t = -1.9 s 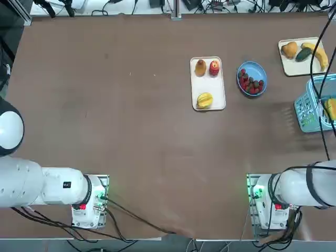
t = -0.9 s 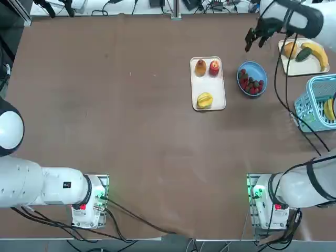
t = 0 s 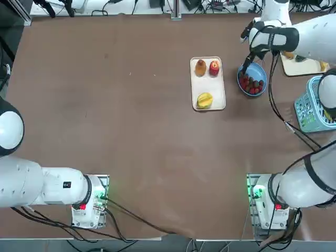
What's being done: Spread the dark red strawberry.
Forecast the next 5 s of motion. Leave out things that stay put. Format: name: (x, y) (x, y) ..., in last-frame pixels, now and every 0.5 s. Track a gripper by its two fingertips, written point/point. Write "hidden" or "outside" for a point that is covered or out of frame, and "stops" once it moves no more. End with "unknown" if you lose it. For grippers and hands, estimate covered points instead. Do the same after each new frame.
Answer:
dark red strawberry: (245, 77) (245, 77) (245, 77) (245, 77) (245, 77) (246, 76) (249, 71) (257, 67) (256, 73) stops
right gripper: (242, 74)/(246, 69) (241, 77)/(245, 72) (242, 79)/(246, 75) (243, 80)/(246, 75) (243, 79)/(246, 75) (243, 78)/(247, 74) (248, 73)/(251, 70) (256, 69)/(259, 66) (254, 76)/(257, 72) (257, 77)/(260, 72) (256, 82)/(260, 77)

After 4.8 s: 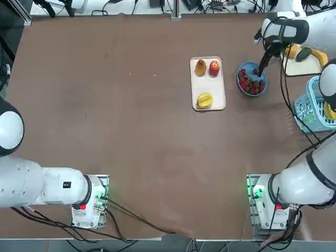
dark red strawberry: (251, 85) (251, 85) (251, 85) (251, 85) (251, 85) (253, 80) (254, 76) (255, 71) (252, 69) stops
right gripper: (258, 77)/(261, 72) (254, 84)/(258, 80) (250, 87)/(255, 85) (249, 87)/(254, 85) (249, 87)/(254, 85) (251, 82)/(255, 80) (252, 77)/(256, 76) (253, 73)/(257, 71) (250, 71)/(254, 69) (247, 68)/(251, 66) (254, 49)/(262, 43)

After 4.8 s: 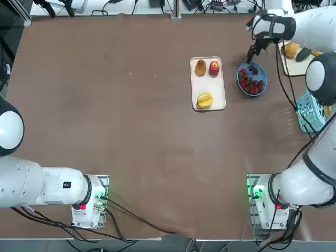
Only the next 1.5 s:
right gripper: (247, 64)/(251, 59) (260, 34)/(272, 27) (270, 11)/(287, 8) (281, 14)/(299, 12)

